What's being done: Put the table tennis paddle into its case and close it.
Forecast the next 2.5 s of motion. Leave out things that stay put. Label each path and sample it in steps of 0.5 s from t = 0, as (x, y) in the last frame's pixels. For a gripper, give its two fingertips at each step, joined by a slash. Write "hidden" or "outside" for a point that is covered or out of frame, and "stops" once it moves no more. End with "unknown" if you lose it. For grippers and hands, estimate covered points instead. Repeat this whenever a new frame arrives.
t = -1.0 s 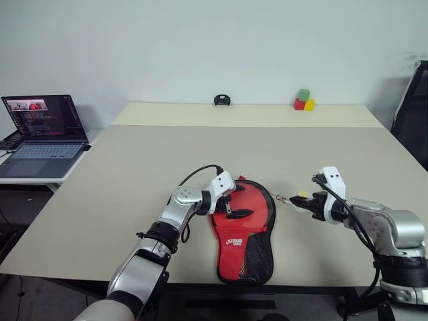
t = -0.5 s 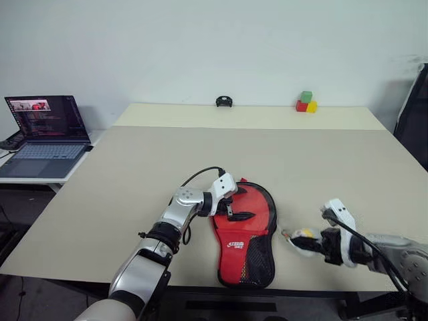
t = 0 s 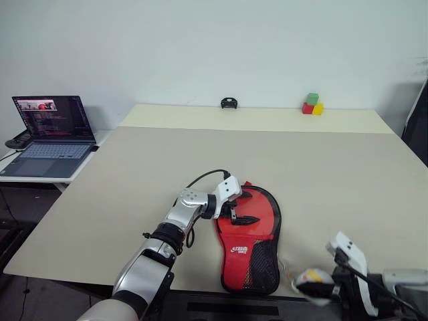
white plush zipper charm: (314, 285) (305, 315) (294, 314) hidden (281, 315) (277, 310)
left gripper: (260, 219)/(253, 196) (259, 219)/(251, 196) (259, 219)/(251, 196) (259, 219)/(251, 195) (248, 214)/(239, 190) (219, 196)/(204, 176)
right gripper: (296, 287)/(301, 281) (287, 320)/(293, 315) (274, 319)/(281, 307) (273, 290)/(281, 260) (280, 201)/(291, 183) (290, 181)/(302, 167)

